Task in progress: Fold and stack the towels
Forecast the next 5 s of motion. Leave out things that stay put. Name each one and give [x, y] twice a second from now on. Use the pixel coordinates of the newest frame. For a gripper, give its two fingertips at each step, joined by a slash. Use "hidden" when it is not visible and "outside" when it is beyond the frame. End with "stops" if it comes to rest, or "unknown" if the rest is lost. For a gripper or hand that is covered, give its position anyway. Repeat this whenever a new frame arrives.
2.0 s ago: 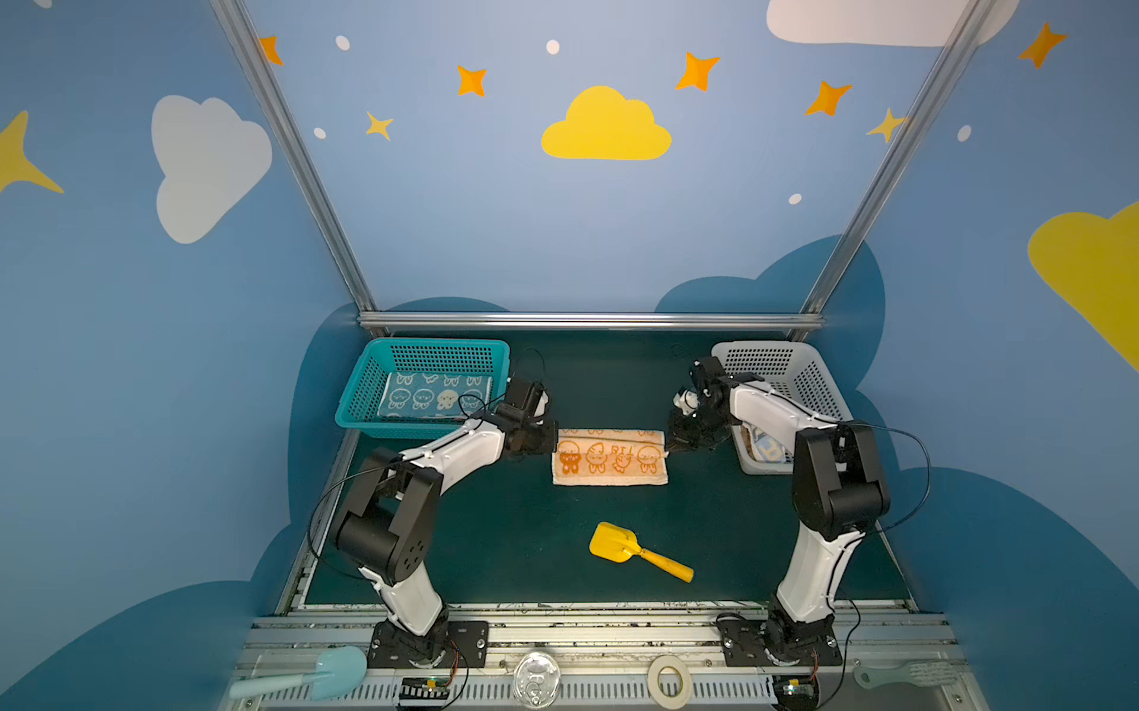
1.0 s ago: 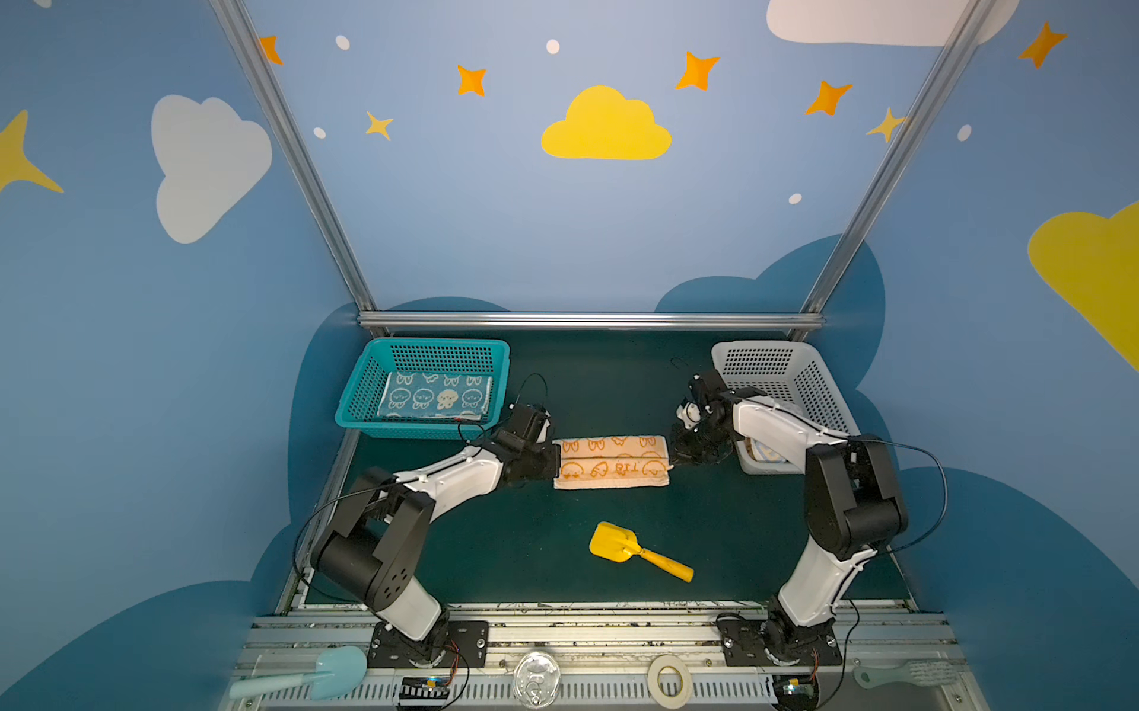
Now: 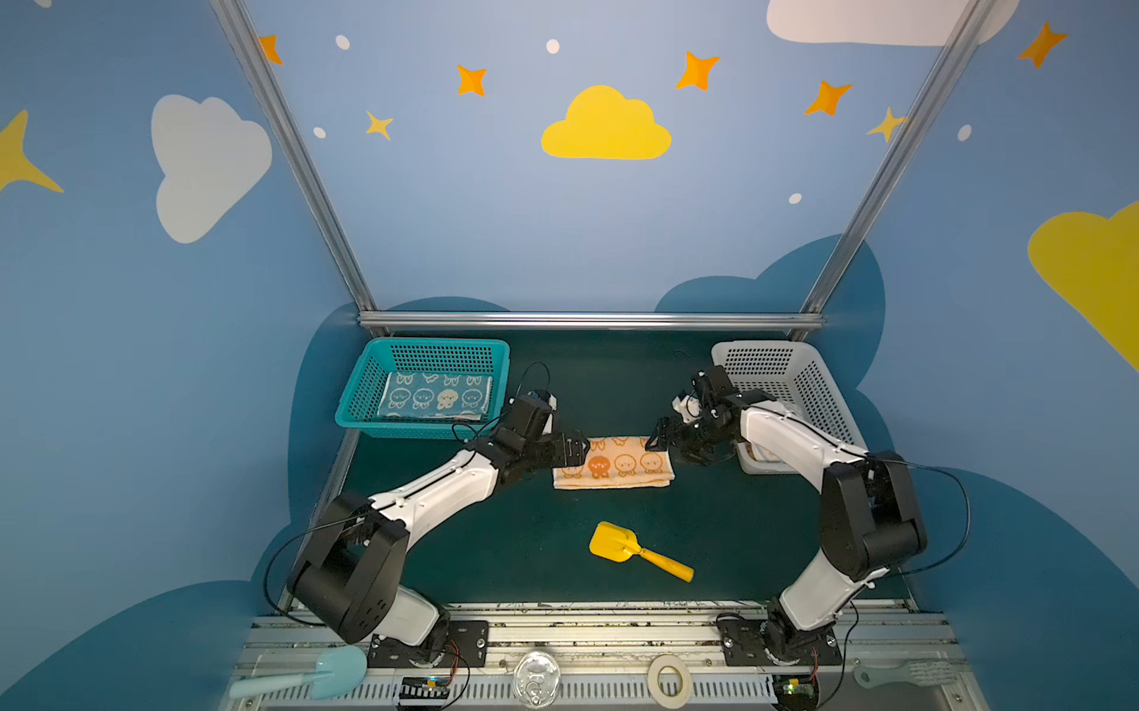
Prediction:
orange cartoon-print towel: [612, 464] [612, 464] [612, 464] [612, 464] [612, 464] [604, 457] [561, 424] [518, 391] [497, 382] [482, 381] [466, 379]
left gripper: [584, 460]/[589, 443] [589, 464]/[593, 447] [590, 469]/[594, 451] [581, 476]/[583, 457] [578, 475]/[580, 459] [569, 466]/[573, 458] [539, 424]/[544, 418] [510, 382]/[515, 378] [482, 378]/[487, 374] [454, 384]/[460, 380] [427, 389]/[432, 386]
right gripper: [646, 446]/[678, 455] [643, 451]/[675, 463] [642, 456]/[673, 470] [646, 461]/[676, 475] [639, 465]/[671, 476] [628, 459]/[662, 469] [607, 435]/[642, 443] [586, 410]/[622, 416] [569, 407]/[605, 411] [553, 409]/[589, 412] [537, 411]/[573, 412]

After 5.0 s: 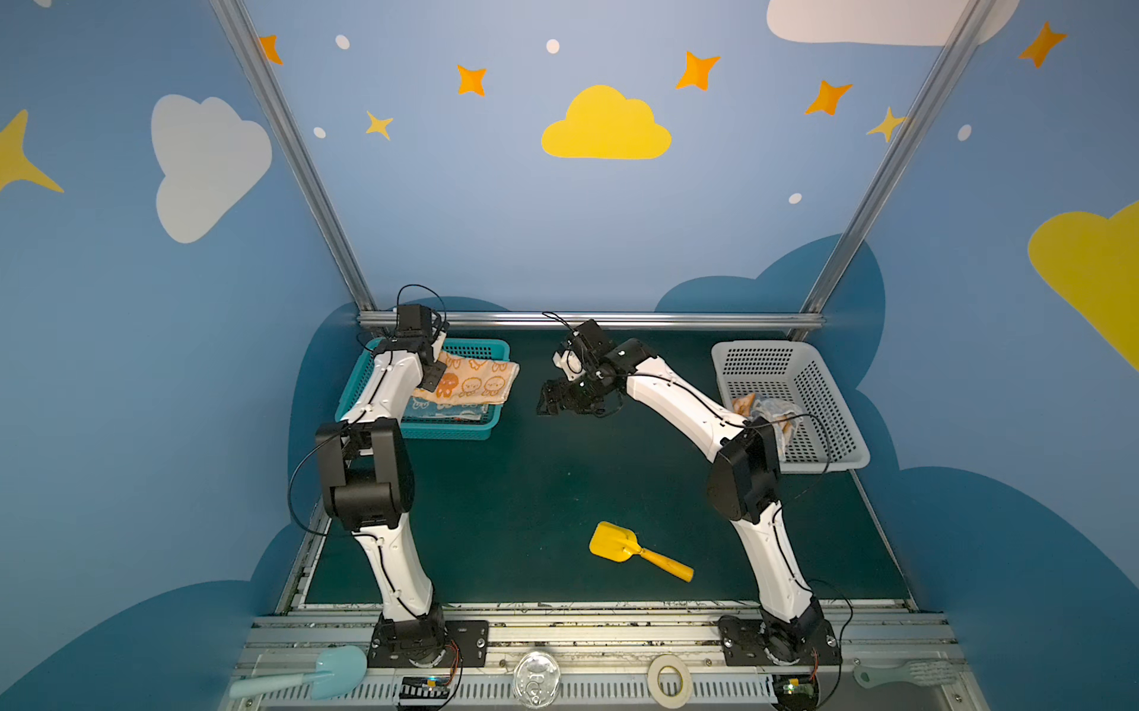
orange cartoon-print towel: [466, 379] [450, 396] [445, 396] stops
striped towel with RABBIT lettering: [767, 428] [767, 428] [767, 428] [767, 428] [767, 428] [767, 428] [765, 427] [764, 427] [769, 407] [703, 412] [661, 421]
left gripper: [427, 389]/[432, 386] [424, 396]/[429, 393] [416, 395]/[422, 393] [413, 396]/[427, 398] [411, 331]/[422, 318] [546, 334]/[564, 316] [628, 350]/[651, 334] [674, 362]/[698, 348] [614, 357]/[632, 341] [576, 423]/[582, 398] [565, 464]/[566, 436]
right gripper: [537, 411]/[573, 412] [536, 409]/[571, 409] [534, 411]/[569, 411] [534, 412]/[569, 411] [614, 382]/[639, 386] [742, 416]/[772, 437] [744, 419]/[771, 439] [753, 415]/[769, 427] [762, 352]/[765, 357] [652, 377]/[657, 383] [599, 400]/[604, 405]

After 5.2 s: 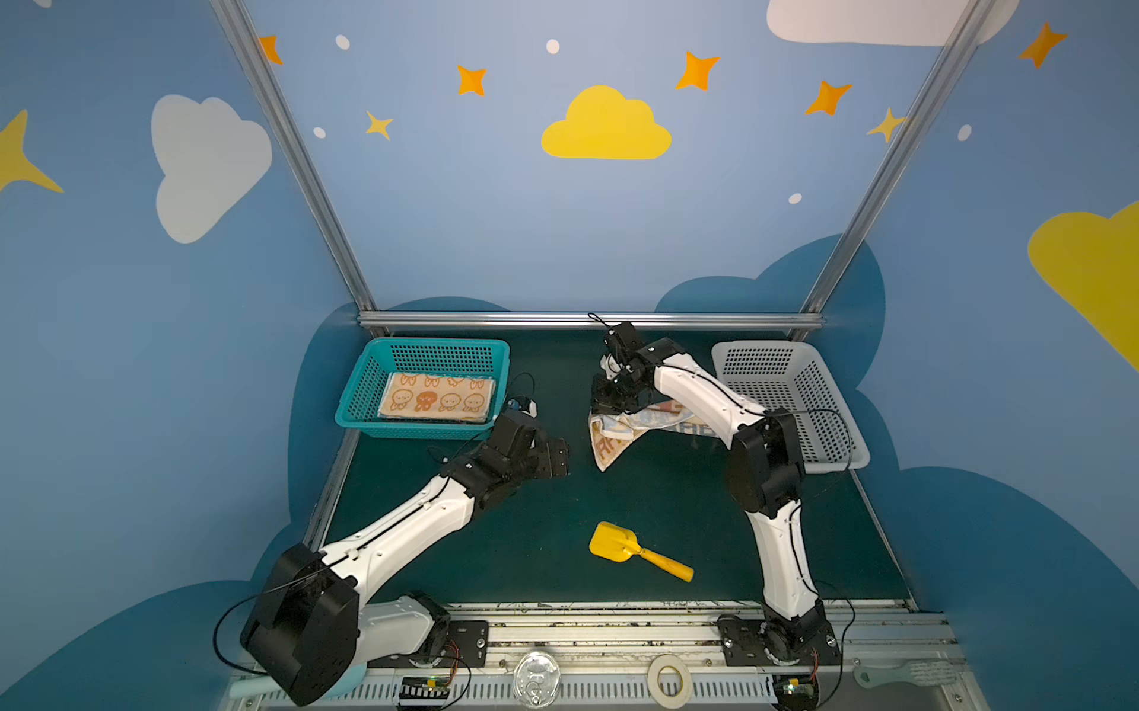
striped towel with RABBIT lettering: [651, 425] [626, 416] [623, 419] [619, 419] [615, 420] [614, 420] [613, 421] [613, 422] [618, 424] stops
right gripper: [593, 409]/[598, 412] [559, 391]/[564, 395] [584, 419]/[594, 425] [600, 431]/[620, 441] [612, 441]/[639, 453] [612, 442]/[632, 452] [612, 444]/[625, 450] [620, 440]/[627, 445] [637, 437]/[640, 442] [645, 442]/[649, 446] [648, 441]/[651, 444]

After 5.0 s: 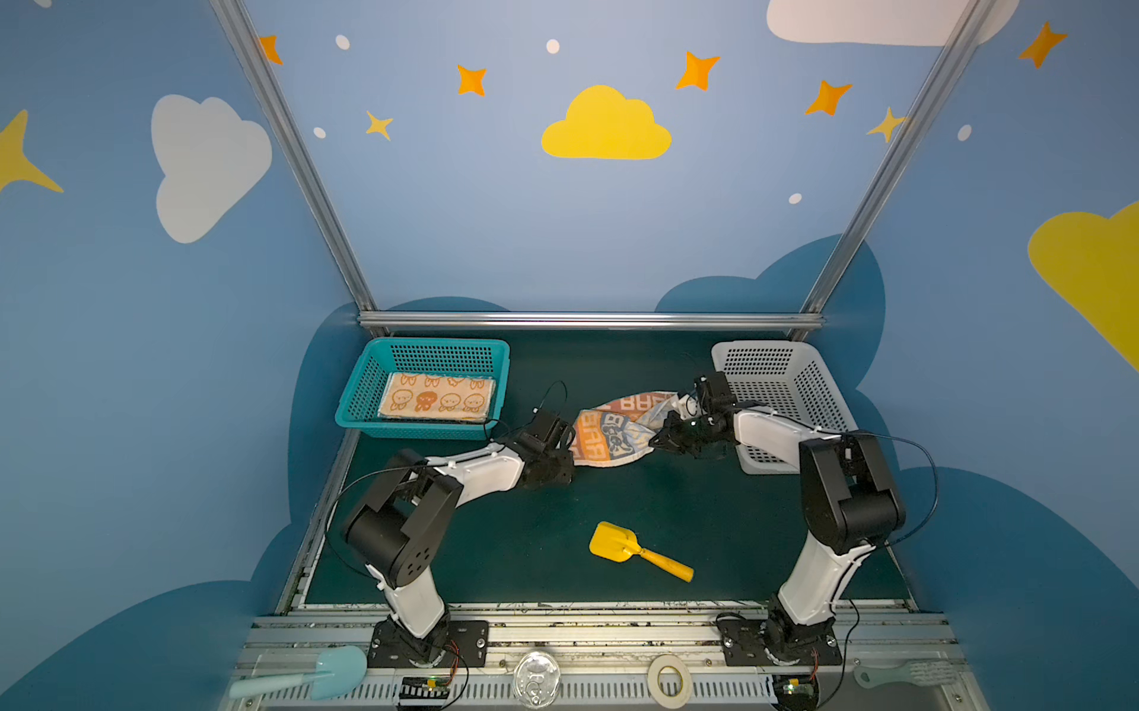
striped towel with RABBIT lettering: [625, 428] [626, 427] [651, 407] [617, 373] [615, 392] [610, 409] [601, 387] [597, 407] stops
left gripper: [573, 475]/[575, 462] [575, 469]/[577, 462] [568, 402]/[568, 396] [545, 331]/[545, 325] [530, 324]/[530, 318] [543, 311]/[543, 306] [563, 313]/[563, 308] [556, 382]/[558, 377] [555, 402]/[557, 397] [553, 423]/[557, 419] [553, 428]/[557, 425]
right gripper: [648, 441]/[651, 444] [651, 439]/[655, 444] [660, 379]/[662, 384] [681, 325]/[681, 331] [694, 322]/[695, 327] [667, 320]/[668, 326] [655, 334]/[657, 339] [647, 391]/[649, 395] [641, 419]/[643, 422] [637, 441]/[641, 444] [637, 443]/[641, 446]

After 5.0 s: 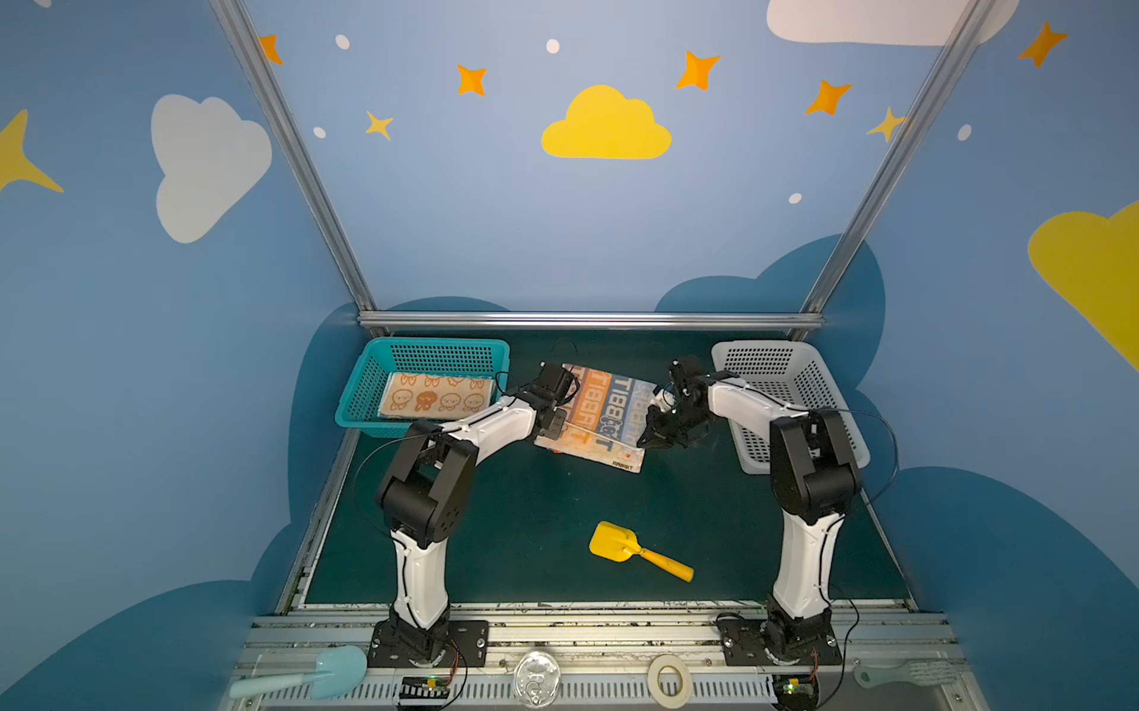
left gripper: [553, 428]/[557, 425] [551, 443]/[555, 439] [552, 448]/[556, 444] [561, 439]/[564, 435] [561, 466]/[564, 462] [568, 432]/[571, 428] [568, 448]/[571, 444] [569, 462]/[573, 459] [573, 476]/[586, 462] [578, 470]/[588, 451] [583, 463]/[590, 439]
right gripper: [637, 443]/[641, 446] [632, 460]/[635, 464] [635, 456]/[639, 459] [647, 443]/[651, 447] [644, 473]/[648, 476] [648, 416]/[651, 419] [655, 444]/[658, 448] [651, 450]/[655, 453] [646, 450]/[666, 455] [649, 453]/[664, 458] [653, 457]/[662, 461]

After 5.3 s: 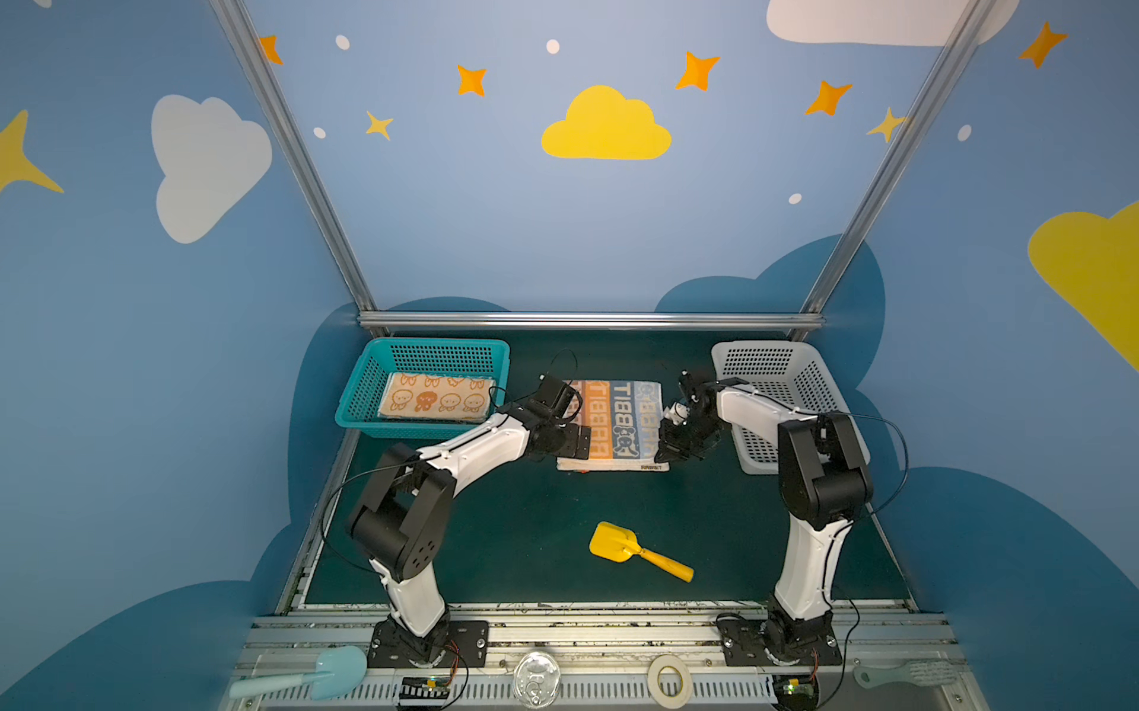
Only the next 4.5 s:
left gripper: [586, 459]/[591, 432] [578, 471]/[580, 452] [571, 470]/[573, 458] [567, 466]/[568, 460] [566, 465]/[568, 459] [566, 463]/[568, 458] [566, 442]/[567, 437] [564, 450]/[565, 444] [569, 449]/[573, 442] [580, 425]/[588, 413]
right gripper: [655, 459]/[660, 462] [655, 459]/[660, 462] [655, 459]/[660, 462] [655, 459]/[660, 462] [654, 459]/[659, 462] [653, 458]/[657, 461] [655, 442]/[659, 445] [656, 451]/[659, 455] [649, 453]/[661, 459] [640, 435]/[665, 445]

